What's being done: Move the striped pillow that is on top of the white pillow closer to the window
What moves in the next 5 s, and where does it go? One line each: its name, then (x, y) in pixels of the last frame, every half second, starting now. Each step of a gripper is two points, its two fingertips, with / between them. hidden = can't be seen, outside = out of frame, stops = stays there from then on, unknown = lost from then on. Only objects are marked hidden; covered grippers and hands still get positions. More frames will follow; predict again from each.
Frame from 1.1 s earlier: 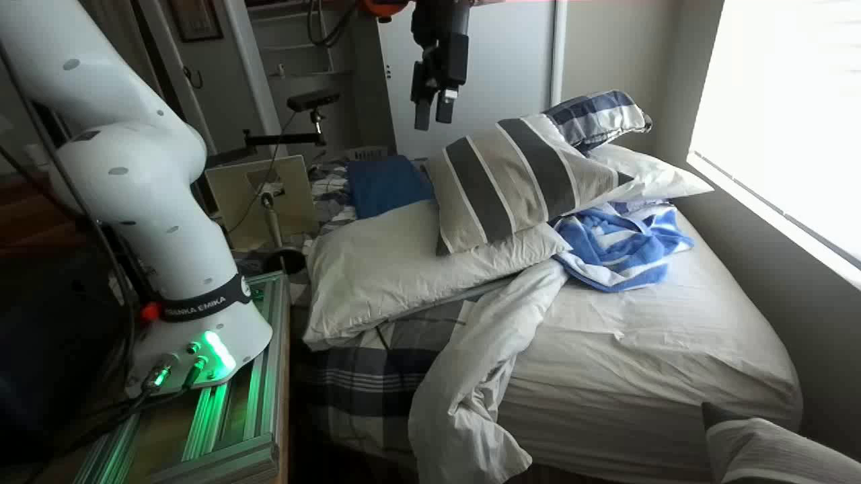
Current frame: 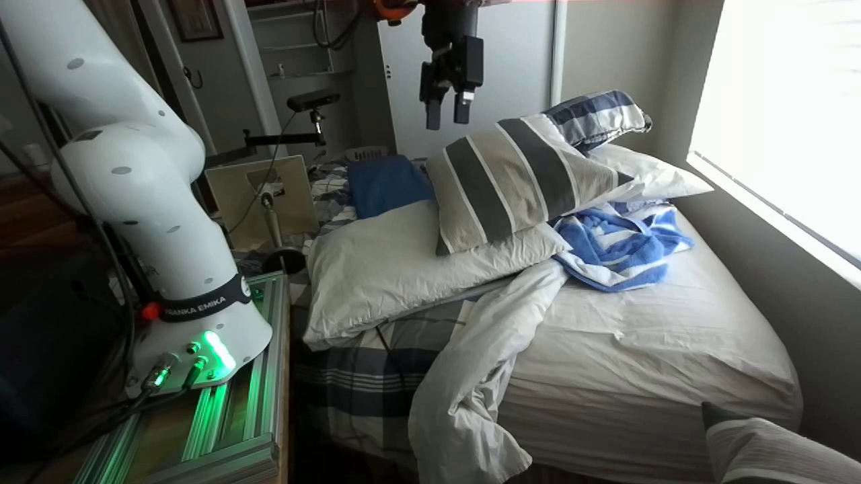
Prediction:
grey and beige striped pillow: (513, 182) (513, 182) (513, 182) (513, 182) (513, 182) (513, 182) (513, 182) (514, 179) (516, 175) (537, 177) (581, 185)
gripper: (460, 123)/(435, 130) (523, 138)/(487, 133) (580, 159)/(542, 139) (588, 171)/(562, 141) (604, 162)/(575, 134) (621, 168)/(594, 139) (607, 201)/(597, 169) (588, 183)/(588, 159) (602, 169)/(602, 164) (624, 123)/(624, 121) (680, 99)/(679, 96)

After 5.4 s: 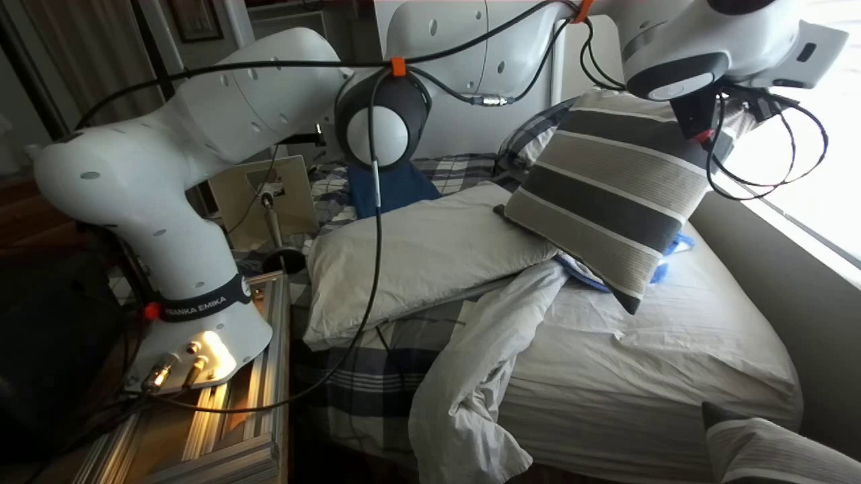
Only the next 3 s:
grey and beige striped pillow: (616, 191) (671, 233) (702, 261) stops
gripper: (752, 109)/(751, 106) (822, 154)/(820, 151) (825, 173)/(809, 157) (765, 142)/(727, 122) (729, 130)/(685, 119) (731, 132)/(675, 132) (729, 127)/(672, 129)

